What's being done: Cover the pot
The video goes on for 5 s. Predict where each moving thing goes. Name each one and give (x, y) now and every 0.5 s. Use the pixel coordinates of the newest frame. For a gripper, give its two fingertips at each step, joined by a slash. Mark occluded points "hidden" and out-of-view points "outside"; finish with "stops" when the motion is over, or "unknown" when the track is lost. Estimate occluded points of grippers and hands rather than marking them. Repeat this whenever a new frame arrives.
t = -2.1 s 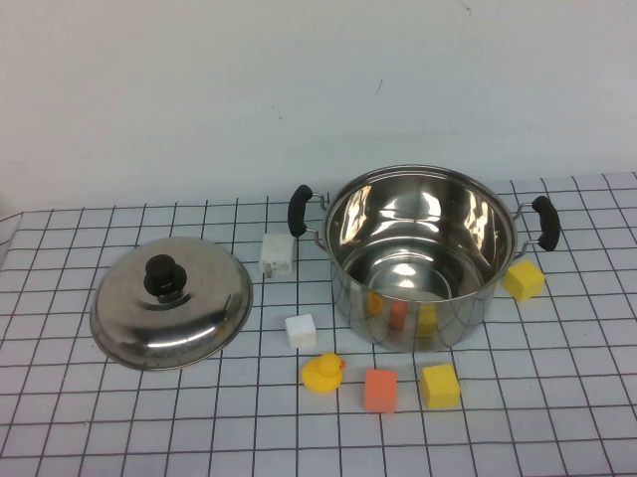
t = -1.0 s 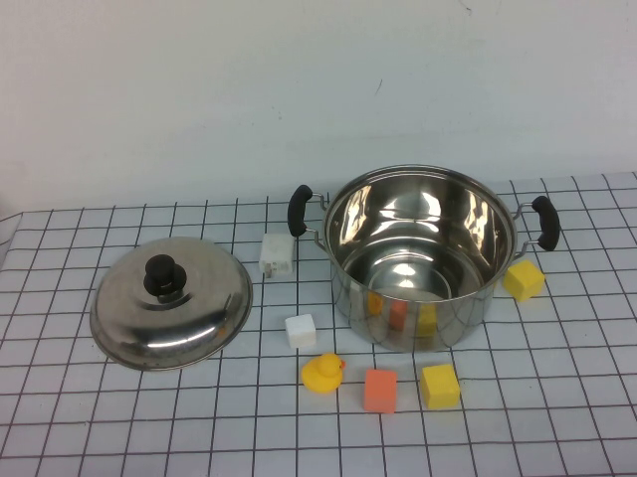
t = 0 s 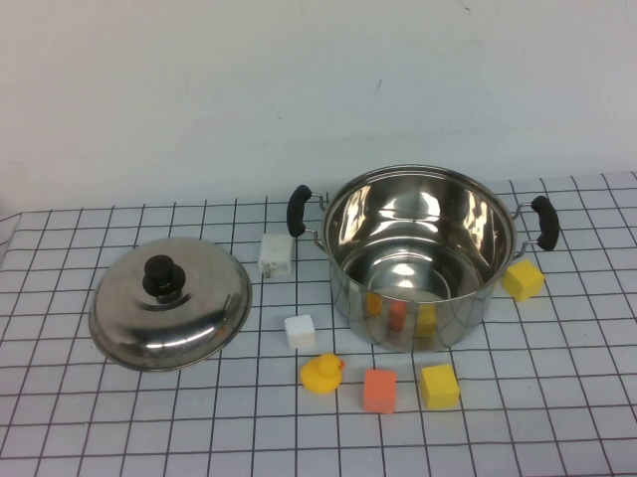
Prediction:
steel pot lid with black knob: (171, 303) (171, 303) (171, 303) (171, 303) (171, 303) (172, 303) (176, 303) (174, 297) (169, 241) (265, 173) (408, 189)
robot's left gripper: outside outside outside (102, 267)/(110, 266) (120, 310)/(162, 311) (130, 261)/(170, 262) (157, 262)/(196, 262) (154, 266)/(179, 264) (124, 199)/(152, 197) (244, 112)/(276, 119) (408, 137)/(439, 144)

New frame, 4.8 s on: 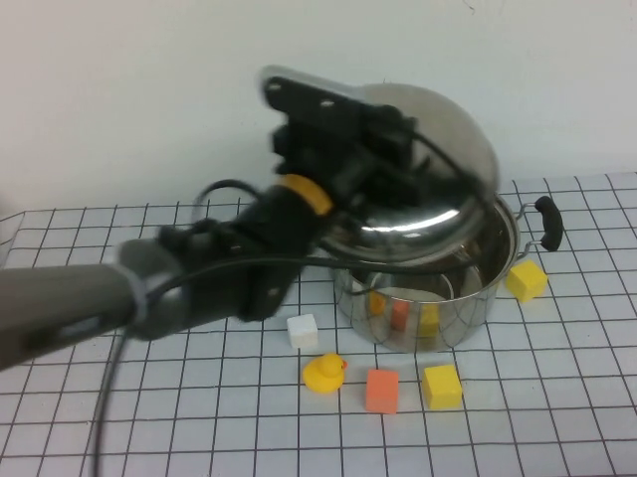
steel pot lid with black knob: (402, 173) (417, 213) (415, 224) (422, 221) (421, 224) (423, 226) stops
robot's left gripper: (374, 116)/(406, 123) (414, 164)/(443, 173) (413, 173)/(441, 181) (417, 168)/(445, 176) (418, 178)/(446, 186) (417, 178)/(445, 185) (417, 181)/(445, 186) (414, 180)/(449, 186) (410, 166)/(454, 176) outside/(415, 4) outside

